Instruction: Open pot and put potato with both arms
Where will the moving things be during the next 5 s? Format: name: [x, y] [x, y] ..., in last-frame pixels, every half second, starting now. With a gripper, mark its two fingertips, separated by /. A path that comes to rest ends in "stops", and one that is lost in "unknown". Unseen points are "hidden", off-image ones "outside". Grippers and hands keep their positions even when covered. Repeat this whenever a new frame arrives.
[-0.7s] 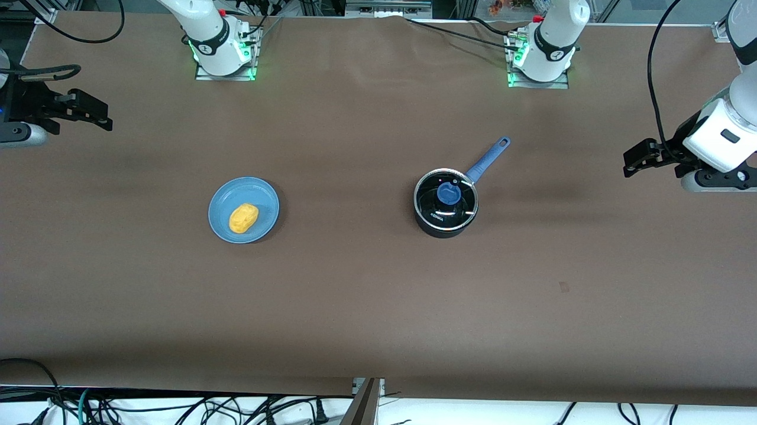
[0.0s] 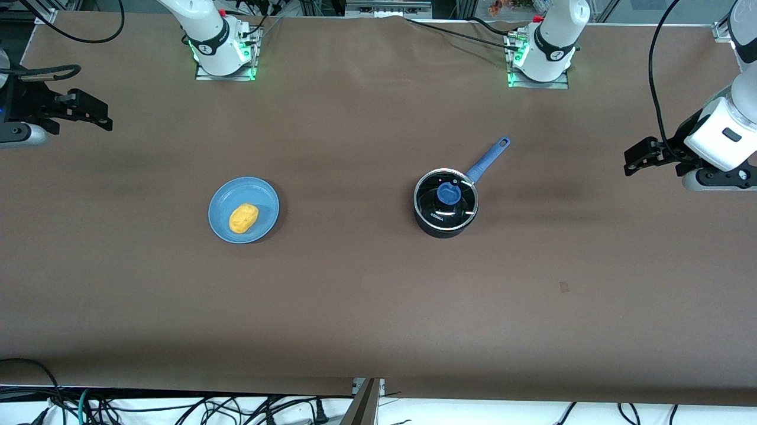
robot's left gripper: [627, 172]/[674, 171] [627, 171]/[674, 171] [625, 170]/[673, 170] [624, 166]/[671, 166] [605, 156]/[651, 152] [551, 156]/[591, 150] [453, 178]/[486, 168] [428, 192]/[459, 183] [427, 197]/[459, 188] [433, 198]/[456, 192] [442, 203]/[462, 198]
robot's right gripper: [61, 130]/[109, 126] [61, 130]/[109, 126] [61, 130]/[109, 127] [61, 139]/[109, 135] [81, 173]/[126, 171] [145, 196]/[181, 205] [208, 201]/[236, 219] [225, 206]/[249, 224] [234, 209]/[251, 222] [238, 211]/[252, 223] [238, 215]/[253, 226]

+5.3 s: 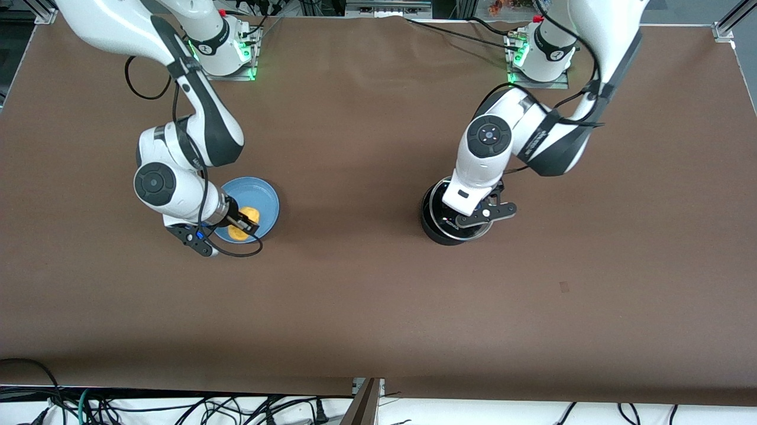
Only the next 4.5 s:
yellow potato: [244, 224] [308, 209] [390, 197] [430, 204] [444, 209] [455, 215] [466, 220] stops
glass lid with blue knob: [460, 208] [521, 219] [578, 227] [596, 231] [596, 238] stops
robot's left gripper: [456, 204]/[477, 200] [522, 218]/[546, 218] [576, 226]/[600, 229] [595, 227]/[616, 232] [587, 232]/[622, 240] [606, 196]/[649, 200] [619, 176]/[667, 180] [599, 152]/[646, 155] [603, 146]/[649, 147] [608, 151]/[654, 151]
robot's right gripper: [237, 216]/[253, 227] [299, 200]/[318, 207] [385, 188]/[406, 191] [425, 195]/[444, 198] [439, 202]/[457, 204] [435, 206]/[457, 209] [409, 195]/[442, 201] [308, 188]/[346, 193] [165, 175]/[209, 172] [79, 146]/[126, 148]

